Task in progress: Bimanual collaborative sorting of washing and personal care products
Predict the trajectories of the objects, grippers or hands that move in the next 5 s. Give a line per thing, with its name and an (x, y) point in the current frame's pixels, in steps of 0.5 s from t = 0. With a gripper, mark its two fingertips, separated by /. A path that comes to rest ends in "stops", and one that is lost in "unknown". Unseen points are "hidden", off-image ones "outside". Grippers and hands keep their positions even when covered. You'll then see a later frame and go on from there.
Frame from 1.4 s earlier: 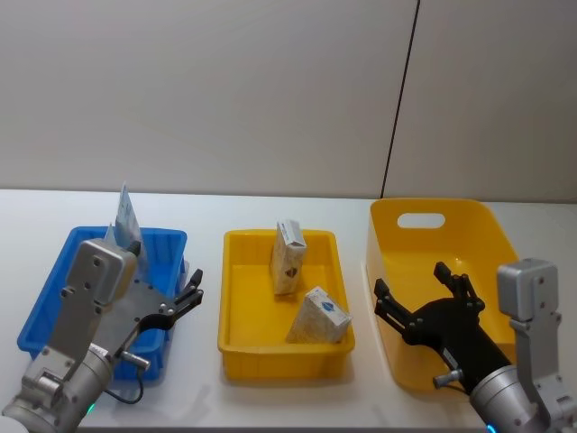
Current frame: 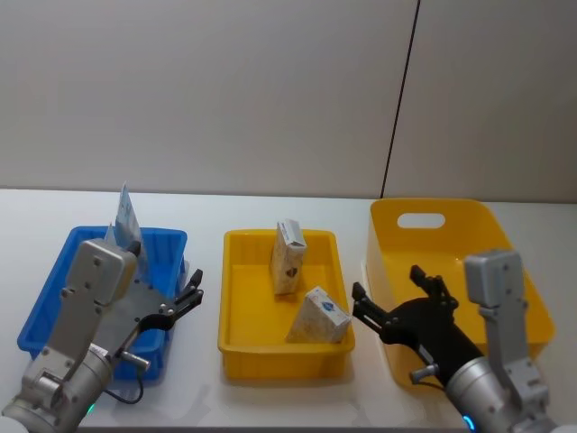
white carton with blue oval logo: (317, 321) (317, 321) (317, 321) (317, 321) (316, 320) (319, 317) (323, 305) (331, 275) (361, 237) (421, 234) (465, 241)
robot's right gripper: (355, 287)/(411, 269) (318, 302)/(370, 285) (306, 311)/(357, 298) (295, 313)/(344, 301) (302, 313)/(331, 306) (316, 311)/(333, 307) (320, 295)/(336, 290) (323, 261)/(338, 256) (357, 209)/(373, 205) (420, 192)/(437, 189) (465, 218)/(480, 216)

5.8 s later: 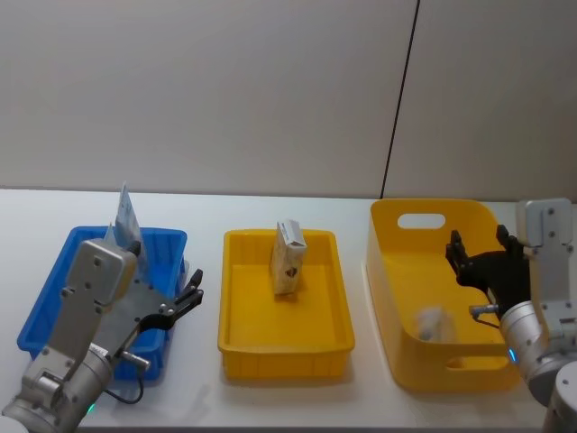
robot's left gripper: (140, 246)/(198, 275) (140, 246)/(198, 275) (140, 246)/(198, 275) (128, 248)/(187, 275) (87, 263)/(150, 282) (66, 276)/(130, 291) (86, 273)/(146, 290) (82, 265)/(140, 280) (73, 265)/(129, 280) (87, 270)/(136, 286) (103, 279)/(129, 287)
robot's right gripper: (455, 233)/(496, 227) (437, 232)/(497, 222) (414, 231)/(474, 218) (407, 230)/(466, 217) stops

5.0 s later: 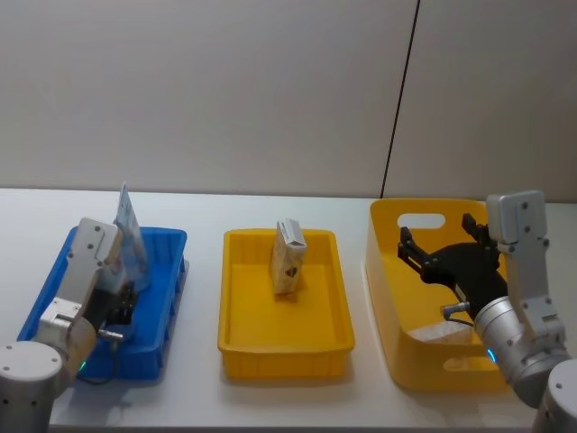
light blue tube with red logo: (114, 283) (113, 281) (114, 262) (120, 231) (134, 218) (159, 220) (187, 228) (218, 248) (247, 270) (271, 288) (283, 274)
robot's left gripper: (103, 279)/(129, 287) (105, 281)/(124, 287) (108, 260)/(125, 265) (113, 226)/(131, 232) (129, 214)/(146, 222) (159, 214)/(174, 224) (194, 222)/(207, 235) (231, 238)/(240, 255) (262, 266)/(267, 288) (287, 281)/(291, 303) (298, 266)/(303, 286)

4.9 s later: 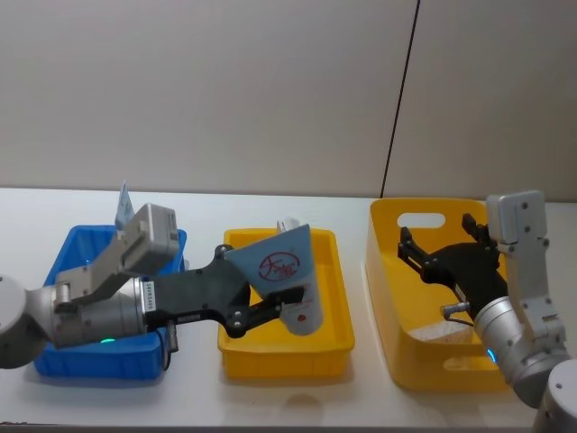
light blue tube with red logo: (283, 277) (282, 261) (280, 254) stops
robot's left gripper: (297, 269)/(302, 290) (295, 254)/(300, 273) (292, 247)/(298, 266) stops
robot's right gripper: (404, 230)/(463, 216) (404, 230)/(463, 216) (404, 230)/(463, 216) (390, 237)/(450, 222) (358, 256)/(416, 237) (324, 280)/(380, 255) (317, 296)/(372, 265) (305, 306)/(357, 270) (283, 312)/(331, 270) (270, 308)/(316, 264) (265, 298)/(304, 260)

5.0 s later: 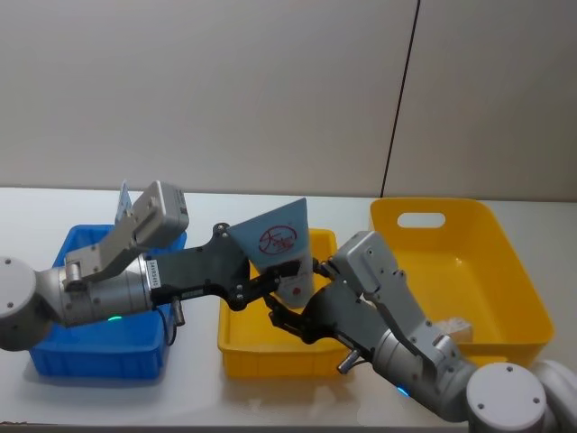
light blue tube with red logo: (279, 251) (281, 251) (286, 249) (301, 245) (352, 233) (403, 221) (449, 211) (488, 205) (469, 227) (456, 279) (451, 289)
robot's left gripper: (291, 244)/(297, 264) (291, 244)/(297, 263) (290, 234)/(303, 275) (285, 224)/(305, 286) stops
robot's right gripper: (265, 298)/(304, 260) (264, 285)/(294, 258) (262, 280)/(293, 254) (271, 276)/(303, 251) (310, 264)/(345, 243) (371, 246)/(408, 232) (430, 233)/(469, 227) (463, 235)/(500, 233) (443, 236)/(486, 233) (450, 229)/(466, 228) (460, 223)/(462, 223)

